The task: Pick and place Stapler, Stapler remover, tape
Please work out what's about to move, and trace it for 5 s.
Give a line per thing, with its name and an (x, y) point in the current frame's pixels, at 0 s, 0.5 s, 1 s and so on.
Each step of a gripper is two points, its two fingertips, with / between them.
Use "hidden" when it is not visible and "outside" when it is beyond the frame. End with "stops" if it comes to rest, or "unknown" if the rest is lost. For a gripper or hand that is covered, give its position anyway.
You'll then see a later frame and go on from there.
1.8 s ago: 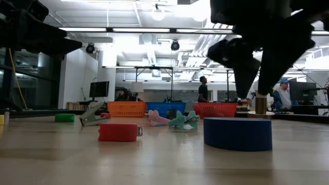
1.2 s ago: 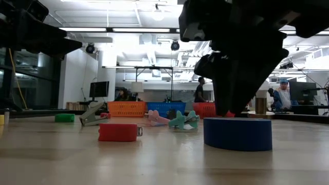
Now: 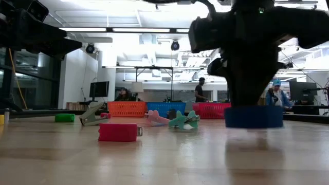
blue tape roll: (254, 117) (232, 77) (222, 77) (218, 82) (221, 95) (221, 101) stops
robot's left gripper: (81, 46)/(66, 36) (81, 46)/(66, 36) (81, 46)/(66, 36) (81, 46)/(66, 36) (81, 46)/(66, 36) (81, 46)/(66, 36) (81, 46)/(66, 36) (81, 46)/(66, 36) (81, 43)/(66, 33) (81, 38)/(66, 27) (70, 20)/(42, 0)
robot's right gripper: (242, 115)/(240, 115) (232, 73)/(232, 73) (226, 75)/(227, 74) (221, 79)/(222, 79) (223, 95)/(224, 95) (223, 101)/(224, 101) (222, 101)/(225, 101) (220, 92)/(224, 93) (208, 65)/(211, 67) (203, 54)/(204, 57) (202, 46)/(203, 49)

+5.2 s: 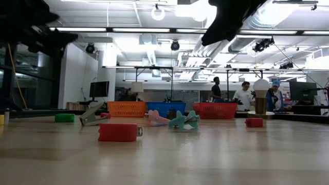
yellow tape roll: hidden hidden hidden hidden hidden hidden hidden hidden hidden (126, 24) (135, 24)
robot's left gripper: (77, 38)/(60, 20) (46, 75)/(38, 56) outside outside outside outside outside (34, 97)/(33, 98) (108, 43)/(109, 44) (124, 19)/(124, 20) (139, 39)/(139, 40)
robot's right gripper: (202, 41)/(202, 45) (203, 36)/(202, 39) (206, 35)/(205, 39) (206, 35)/(205, 39) (206, 35)/(205, 39) (206, 36)/(205, 39) (206, 35)/(205, 39) (205, 35)/(204, 39) (194, 44)/(192, 46) (174, 37)/(172, 39) (165, 42)/(163, 43)

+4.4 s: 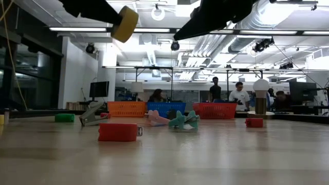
yellow tape roll: (124, 24) (133, 24) (143, 24) (152, 24) (152, 23) (152, 25) (166, 59) (191, 69) (207, 75) (205, 87) (206, 92)
robot's left gripper: (123, 19)/(124, 20) (136, 39)/(136, 40) (145, 39)/(146, 39) (151, 27)/(152, 27) (151, 27)/(152, 26) (150, 30)/(152, 29) (141, 33)/(147, 34) (127, 36)/(132, 39) (122, 60)/(128, 63) (124, 56)/(129, 57) (125, 61)/(130, 61)
robot's right gripper: (177, 36)/(174, 38) (165, 42)/(163, 43) (160, 37)/(158, 39) (154, 19)/(152, 22) (153, 18)/(152, 19) (153, 19)/(153, 20) (166, 58)/(166, 58) (190, 69)/(190, 69) (206, 75)/(206, 75) (209, 88)/(209, 88) (210, 91)/(209, 91)

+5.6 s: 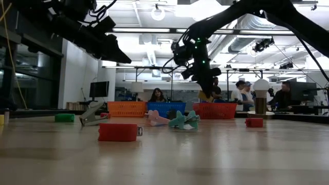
robot's left gripper: (126, 62)/(130, 62) (126, 62)/(130, 62) (126, 62)/(130, 62) (126, 63)/(130, 63) (125, 64)/(129, 64) (123, 69)/(127, 68) (113, 65)/(113, 61) (112, 57)/(113, 54) stops
robot's right gripper: (211, 97)/(210, 97) (213, 98)/(212, 98) (214, 98)/(212, 98) (215, 90)/(213, 89) (217, 76)/(216, 76) (211, 70)/(210, 71) (228, 90)/(225, 91) (260, 89)/(255, 88) (263, 111)/(250, 108) (267, 125)/(252, 120) (264, 127)/(250, 123)

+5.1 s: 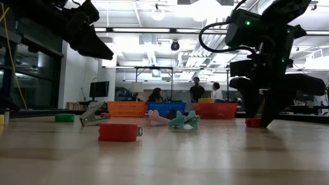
red mini stapler: (254, 123) (252, 122) (233, 116) (183, 111) hidden hidden hidden hidden hidden hidden hidden
robot's right gripper: (264, 127)/(251, 123) (260, 126)/(253, 124) (245, 121)/(243, 121) (221, 105)/(220, 105) (224, 106)/(224, 107) (225, 107)/(225, 107) (225, 107)/(224, 107) (220, 102)/(218, 102) (201, 77)/(194, 78) (150, 95)/(144, 91) (131, 119)/(126, 112)

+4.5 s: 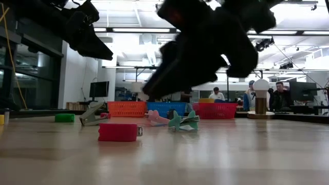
red mini stapler: (120, 132) (120, 132) (120, 132) (120, 132) (119, 132) (126, 117) (138, 84) (162, 85) (172, 88) hidden hidden
robot's right gripper: (150, 95)/(144, 91) (131, 119)/(126, 112) (126, 131)/(124, 124) (119, 146)/(119, 140) (122, 148)/(122, 144) (122, 134)/(123, 133) (136, 87)/(137, 87) (158, 87)/(160, 86) (169, 88)/(171, 88) (173, 100)/(175, 100) (172, 97)/(176, 97)

